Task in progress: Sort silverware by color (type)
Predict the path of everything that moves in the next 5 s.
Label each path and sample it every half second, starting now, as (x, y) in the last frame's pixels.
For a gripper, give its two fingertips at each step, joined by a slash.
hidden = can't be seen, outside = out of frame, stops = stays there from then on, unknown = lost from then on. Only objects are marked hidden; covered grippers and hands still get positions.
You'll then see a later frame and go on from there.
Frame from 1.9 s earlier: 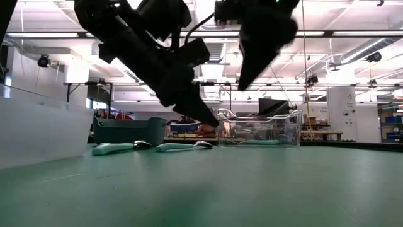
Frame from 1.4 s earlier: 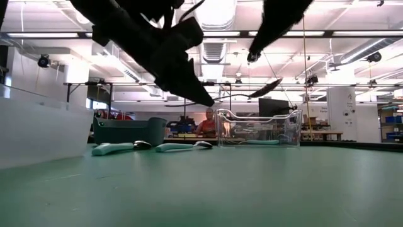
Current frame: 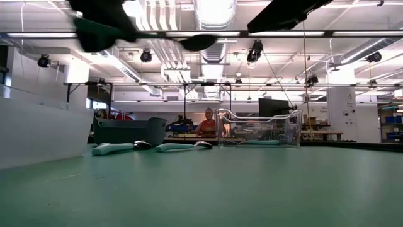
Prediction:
slim dark spoon: (144, 35) (75, 46) (6, 57) hidden hidden hidden hidden hidden hidden hidden hidden
robot's left gripper: (139, 37)/(139, 36) outside outside outside outside outside outside outside outside outside outside
robot's right gripper: (247, 30)/(248, 33) (243, 35)/(245, 37) (243, 35)/(245, 37) (243, 36)/(245, 38) (243, 35)/(245, 39) (238, 21)/(241, 25) (236, 13)/(239, 17) (236, 13)/(239, 17) (237, 14)/(239, 18) stops

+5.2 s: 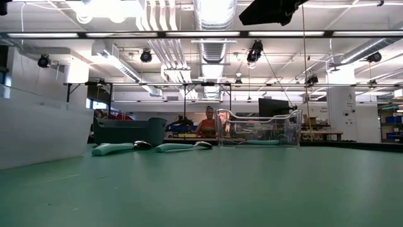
robot's left gripper: outside outside outside outside outside outside outside (121, 11)/(121, 11) (136, 32)/(136, 32) (144, 16)/(144, 16) (136, 7)/(136, 7)
robot's right gripper: (239, 20)/(241, 24) (240, 21)/(242, 25) (240, 21)/(242, 25) (240, 22)/(242, 26) (241, 23)/(243, 26) (241, 23)/(243, 27) (242, 29)/(244, 33) (236, 38)/(239, 42) (226, 46)/(231, 50) (204, 63)/(211, 69) (192, 97)/(200, 102)

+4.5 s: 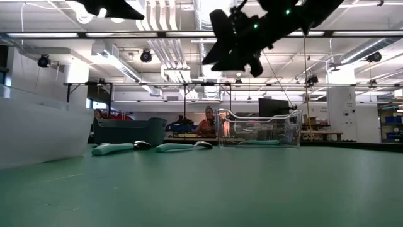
metal spoon with teal handle: (183, 146) (183, 146) (183, 146) (183, 146) (199, 147) (221, 149) (225, 149) (229, 148) stops
robot's left gripper: (144, 16)/(144, 16) (136, 7)/(136, 7) (137, 9)/(137, 9) (136, 10)/(136, 10) (136, 10)/(136, 10) (136, 11)/(136, 11) (141, 14)/(141, 14) stops
robot's right gripper: (204, 63)/(211, 69) (192, 97)/(200, 102) (176, 110)/(185, 112) (166, 131)/(175, 132) (183, 148)/(183, 148) (235, 143)/(235, 143) (228, 116)/(228, 116) (237, 136)/(237, 136) (231, 134)/(231, 134) (233, 127)/(233, 127) (220, 122)/(231, 126)

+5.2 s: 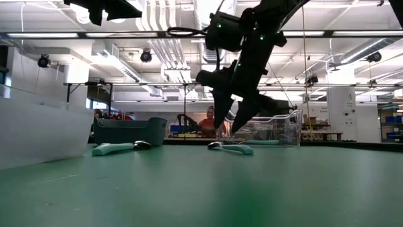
metal spoon with teal handle: (231, 148) (231, 148) (230, 148) (225, 118) (206, 34) (213, 9) (211, 8) (211, 8) (207, 14) (201, 57) (199, 76)
robot's left gripper: (142, 14)/(142, 14) (142, 14)/(142, 14) outside outside outside/(143, 1) (175, 1)/(163, 3) outside outside outside (194, 30)/(194, 30) (188, 45)/(188, 45)
robot's right gripper: (218, 127)/(233, 131) (222, 149)/(237, 150) (231, 156)/(234, 156) (221, 121)/(224, 122) (206, 40)/(207, 43) (208, 5)/(207, 10) (207, 2)/(205, 7) (206, 3)/(205, 8) (204, 5)/(201, 22) (212, 42)/(217, 52) (210, 41)/(213, 46)

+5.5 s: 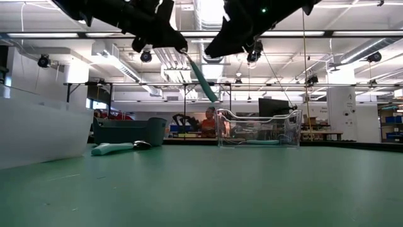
metal spoon with teal handle: (198, 73) (195, 71) (198, 68) (198, 67) (198, 67) (200, 66) (207, 62) (221, 71) (248, 101) (250, 112) (252, 124)
robot's left gripper: (185, 43)/(185, 43) (180, 45)/(180, 45) (182, 41)/(182, 41) (182, 41)/(182, 41) (181, 41)/(183, 39) (176, 36)/(183, 30) (156, 20)/(164, 14) (150, 19)/(157, 14) (150, 20)/(157, 16) stops
robot's right gripper: (207, 53)/(211, 56) (196, 62)/(204, 61) (189, 65)/(196, 63) (192, 65)/(194, 65) (192, 65)/(194, 64) (195, 68)/(197, 68) (203, 65)/(204, 65) (218, 72)/(218, 72) (246, 102)/(246, 102) (254, 119)/(254, 119) (253, 127)/(253, 127)

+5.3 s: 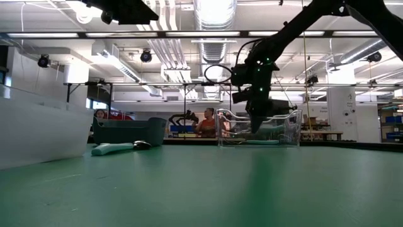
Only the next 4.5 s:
metal spoon with teal handle: (254, 131) (253, 136) (253, 136) (253, 136) (253, 136) (254, 136) (253, 137) (254, 143) stops
robot's left gripper: (150, 22)/(157, 18) (149, 23)/(156, 20) (149, 23)/(156, 20) (149, 23)/(156, 20) (149, 23)/(156, 20) (149, 23)/(156, 20) (149, 23)/(156, 20) (148, 26)/(156, 23) (148, 51)/(155, 44) (154, 70)/(161, 62)
robot's right gripper: (253, 132)/(253, 132) (253, 138)/(253, 138) (252, 138)/(252, 137) (252, 138)/(252, 137) (252, 138)/(252, 137) (255, 138)/(255, 138) (253, 138)/(253, 138) (250, 130)/(251, 130) (245, 104)/(245, 104) (250, 81)/(250, 82)

